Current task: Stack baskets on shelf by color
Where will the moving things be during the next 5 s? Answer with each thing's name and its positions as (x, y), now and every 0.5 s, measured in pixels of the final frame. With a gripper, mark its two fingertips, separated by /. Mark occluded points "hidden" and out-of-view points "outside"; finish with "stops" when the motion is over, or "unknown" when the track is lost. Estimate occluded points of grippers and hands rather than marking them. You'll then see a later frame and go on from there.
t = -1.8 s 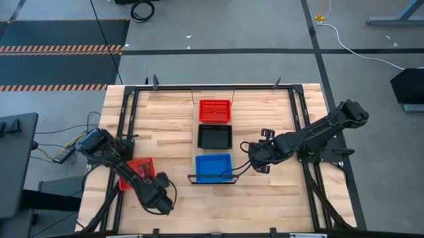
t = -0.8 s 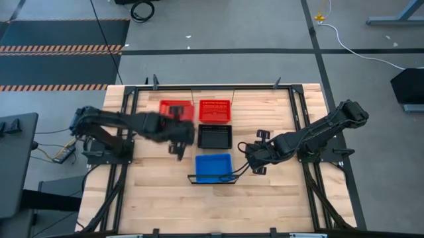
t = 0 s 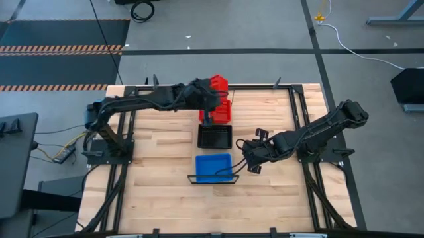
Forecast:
red plastic basket: (215, 91) (213, 95) (210, 100) (212, 103) (213, 105) (214, 110) stops
robot's left gripper: (220, 103)/(220, 103) (220, 105)/(220, 105) (218, 111)/(218, 112) (219, 115)/(219, 115) (220, 112)/(220, 116) (222, 112)/(222, 117) (220, 106)/(221, 111) (202, 105)/(202, 110) (187, 111)/(188, 114) (193, 118)/(193, 120) (186, 122)/(186, 124)
robot's right gripper: (248, 152)/(249, 148) (239, 154)/(240, 150) (235, 156)/(236, 152) (234, 156)/(236, 152) (234, 156)/(236, 152) (234, 156)/(235, 152) (233, 156)/(235, 152) (236, 166)/(237, 162) (243, 151)/(245, 148) (243, 150)/(245, 146) (239, 138)/(242, 135)

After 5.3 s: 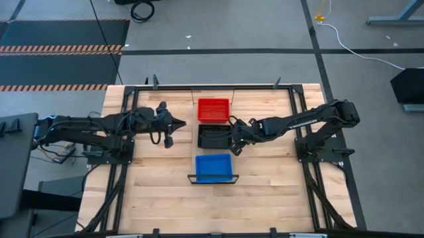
robot's left gripper: (186, 122)/(186, 124) (180, 145)/(180, 146) (181, 165)/(181, 165) (185, 165)/(185, 166) (189, 163)/(189, 164) (194, 163)/(194, 164) stops
robot's right gripper: (234, 139)/(237, 136) (233, 139)/(236, 136) (244, 146)/(246, 142) (238, 162)/(240, 158) (236, 165)/(238, 161) (236, 165)/(238, 162) (236, 165)/(237, 162) (232, 166)/(234, 162) stops

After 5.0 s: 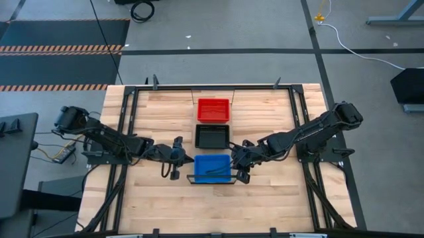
robot's left gripper: (194, 161)/(194, 161) (188, 142)/(188, 142) (182, 122)/(182, 122) (169, 129)/(169, 129) (166, 131)/(166, 131) (167, 131)/(167, 131) (168, 136)/(168, 136) stops
robot's right gripper: (233, 168)/(234, 164) (235, 154)/(236, 149) (236, 129)/(237, 125) (247, 129)/(247, 128) (255, 135)/(255, 135) (256, 137)/(256, 136) (255, 137)/(255, 136) (255, 137)/(255, 136) (259, 137)/(259, 135) (265, 138)/(265, 137) (264, 136)/(264, 135)

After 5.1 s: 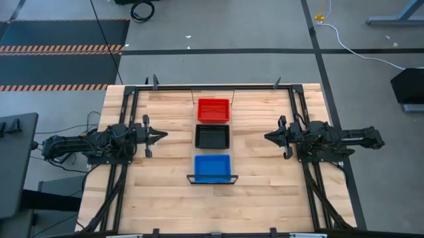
robot's right gripper: (264, 136)/(264, 135) (268, 117)/(268, 116) stops

